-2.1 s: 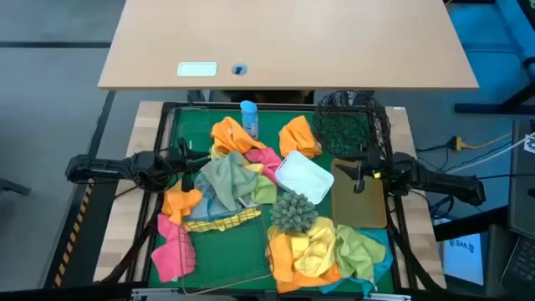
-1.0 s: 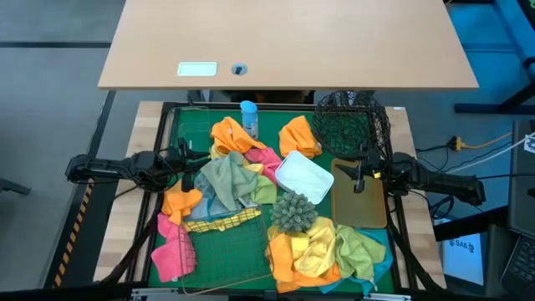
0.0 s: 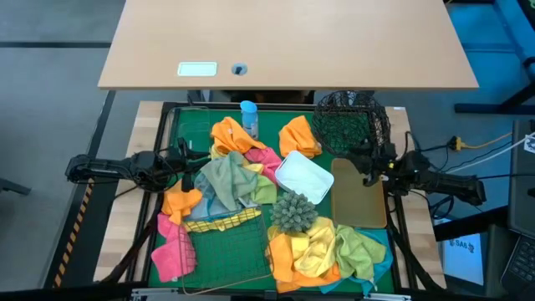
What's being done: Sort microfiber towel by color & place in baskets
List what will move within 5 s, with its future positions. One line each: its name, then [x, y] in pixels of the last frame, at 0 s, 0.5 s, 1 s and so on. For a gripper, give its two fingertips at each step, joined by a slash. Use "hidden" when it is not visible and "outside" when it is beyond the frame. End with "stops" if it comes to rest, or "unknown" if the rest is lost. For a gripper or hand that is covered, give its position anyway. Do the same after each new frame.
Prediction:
orange towel: [299, 138] [299, 138] [299, 138] [299, 138] [299, 139] [299, 139] [300, 145] [302, 154] [315, 171] [351, 193] [374, 189]
robot's right gripper: [347, 153]/[347, 146] [334, 138]/[336, 130] [301, 128]/[305, 121] [291, 126]/[295, 120] [290, 134]/[294, 129] [290, 136]/[293, 133] [284, 134]/[284, 134] [291, 133]/[291, 133] [322, 169]/[322, 169] [364, 179]/[364, 179] [397, 173]/[397, 173]

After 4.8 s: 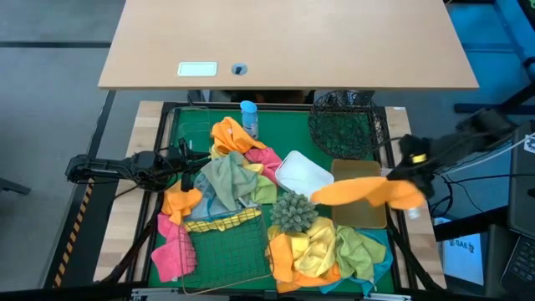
orange towel: [370, 192] [381, 181] [367, 196] [357, 203] [355, 200] stops
robot's right gripper: [388, 179]/[388, 179] [411, 164]/[411, 164] [389, 178]/[389, 178] [364, 188]/[364, 188] [371, 171]/[371, 171] [361, 182]/[361, 182] [358, 195]/[363, 184] [326, 219]/[324, 206] [319, 246]/[316, 233] [316, 251]/[313, 238] [315, 247]/[314, 246]

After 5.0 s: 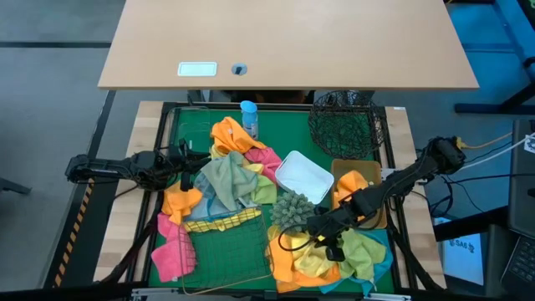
yellow towel: [316, 247] [313, 247] [289, 219] [280, 191] [274, 179] [274, 178] [275, 181] [273, 184] [271, 184] [252, 207] [232, 239]
robot's left gripper: [211, 156]/[211, 160] [211, 156]/[211, 160] [203, 150]/[203, 154] [199, 151]/[197, 158] [228, 148]/[228, 160] [262, 159]/[261, 171] [266, 170]/[264, 183] [267, 172]/[265, 185] [267, 174]/[266, 179] [249, 205]/[249, 205] [229, 235]/[229, 236]
robot's right gripper: [315, 247]/[314, 246] [302, 238]/[302, 238] [287, 194]/[287, 194] [279, 164]/[279, 164] [276, 159]/[276, 159] [276, 158]/[276, 158] [280, 158]/[280, 158] [277, 155]/[277, 155] [277, 164]/[277, 162] [287, 182]/[284, 170] [298, 192]/[295, 181]

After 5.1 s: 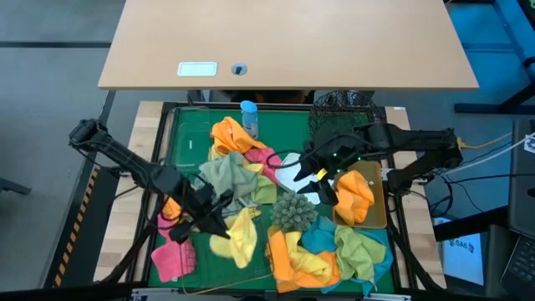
yellow towel: [234, 238] [231, 237] [232, 234] [230, 238] [224, 244] [220, 247] [216, 249] stops
yellow towel: [307, 258] [307, 258] [307, 258] [307, 258] [307, 258] [307, 258] [307, 258] [303, 247] [295, 226] [286, 213] [282, 206]
robot's left gripper: [229, 238]/[229, 238] [230, 237]/[229, 238] [233, 227]/[231, 233] [225, 237]/[222, 243] [213, 244]/[210, 249] [197, 236]/[198, 241] [212, 234]/[212, 239] [240, 213]/[239, 221] [249, 202]/[247, 211] [257, 190]/[256, 200] [265, 193]/[263, 207]
robot's right gripper: [299, 195]/[295, 183] [306, 218]/[301, 206] [304, 239]/[299, 227] [299, 242]/[295, 231] [298, 243]/[294, 232] [299, 244]/[295, 233] [298, 240]/[297, 238] [296, 231]/[295, 231] [288, 199]/[288, 199] [277, 185]/[277, 185] [270, 174]/[270, 174]

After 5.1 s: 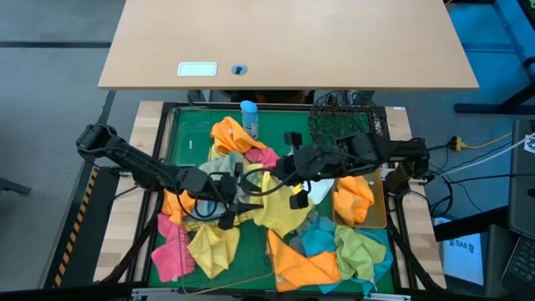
yellow towel: [281, 205] [272, 206] [264, 208] [255, 209] [228, 240] [224, 243] [228, 242] [231, 241] stops
robot's left gripper: [265, 193]/[263, 206] [267, 185]/[266, 197] [266, 191]/[266, 191] [243, 211]/[243, 211] [224, 233]/[224, 233] [222, 239]/[221, 240] [228, 233]/[227, 236] [225, 236]/[223, 242] stops
robot's right gripper: [270, 171]/[270, 171] [265, 171]/[265, 171] [265, 172]/[265, 172] [277, 187]/[276, 176] [303, 205]/[300, 193] [327, 242]/[323, 231] [339, 247]/[337, 236] [339, 248]/[340, 238] [344, 246]/[345, 237] [344, 242]/[344, 241] [328, 233]/[328, 233]

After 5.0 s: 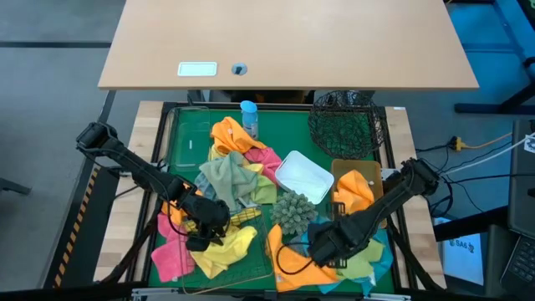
light green towel: [354, 253] [316, 227] [296, 200] [293, 175] [308, 154] [312, 157] [306, 171] [304, 171] [298, 175] stops
robot's right gripper: [328, 233]/[328, 233] [304, 205]/[304, 205] [302, 157]/[302, 157] [304, 142]/[304, 142] [319, 132]/[319, 131] [321, 145]/[321, 145] [313, 165]/[313, 165] [312, 156]/[312, 156] [306, 164]/[306, 164] [306, 183]/[306, 183] [311, 184]/[311, 184]

